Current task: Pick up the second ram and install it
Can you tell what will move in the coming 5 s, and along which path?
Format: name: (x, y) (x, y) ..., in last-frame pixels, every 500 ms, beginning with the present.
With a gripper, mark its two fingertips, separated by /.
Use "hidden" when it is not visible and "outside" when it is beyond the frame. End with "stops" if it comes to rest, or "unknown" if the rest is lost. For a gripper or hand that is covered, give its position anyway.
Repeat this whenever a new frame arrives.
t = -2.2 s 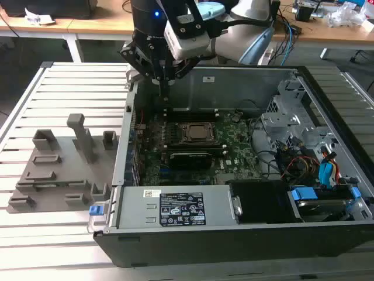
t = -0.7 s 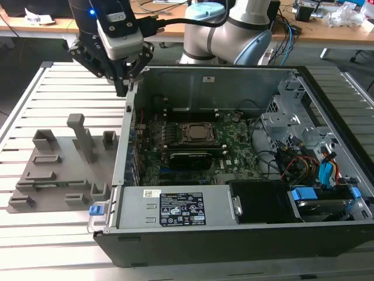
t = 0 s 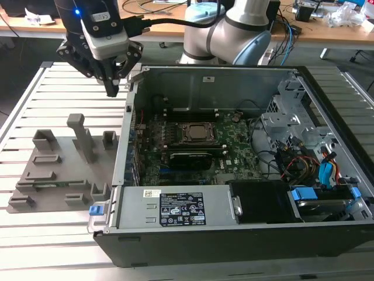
gripper: (114, 104)/(113, 104) (110, 104)/(110, 104) (105, 104)/(105, 104) (99, 104)/(99, 104) (89, 104)/(89, 104) (81, 105)/(81, 105) (71, 105)/(71, 105) (59, 105)/(59, 105) (51, 105)/(51, 105) (44, 106)/(43, 106) (39, 112)/(39, 112)

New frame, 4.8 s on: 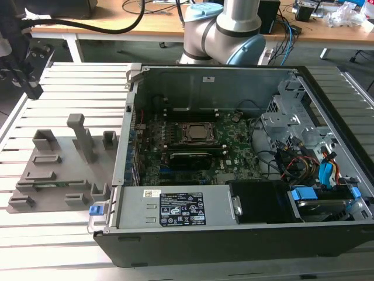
gripper: (41, 109)/(40, 109) (38, 116)/(38, 116) (37, 117)/(37, 117) (37, 117)/(37, 117) (37, 117)/(37, 117) (37, 117)/(36, 117) (35, 119)/(35, 119) stops

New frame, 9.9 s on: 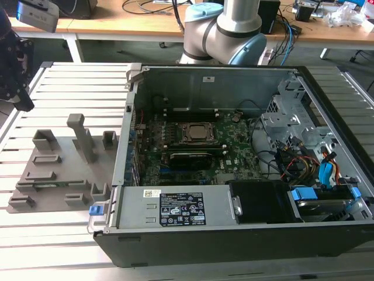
gripper: (34, 120)/(33, 120) (34, 120)/(33, 120) (34, 120)/(33, 120) (34, 120)/(33, 120) (35, 118)/(32, 123) (36, 115)/(30, 126) (37, 116)/(31, 127) (39, 119)/(33, 130) (41, 123)/(36, 134) (42, 129)/(36, 140) (43, 132)/(38, 143)

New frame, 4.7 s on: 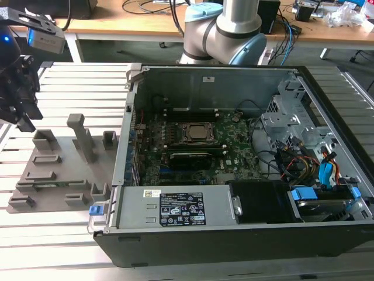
gripper: (42, 130)/(37, 141) (44, 133)/(39, 144) (46, 138)/(41, 149) (47, 140)/(42, 151) (48, 142)/(44, 153) (49, 144)/(45, 155) (52, 148)/(47, 159) (53, 152)/(49, 163) (54, 160)/(50, 171) (56, 165)/(52, 176) (57, 168)/(54, 179)

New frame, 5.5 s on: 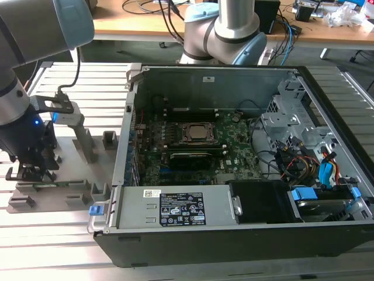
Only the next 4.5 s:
gripper: (58, 175)/(54, 186) (58, 178)/(55, 189) (58, 178)/(55, 189) (58, 179)/(55, 190) (60, 182)/(57, 193) (61, 183)/(58, 194) (61, 183)/(58, 194) (60, 188)/(59, 190) stops

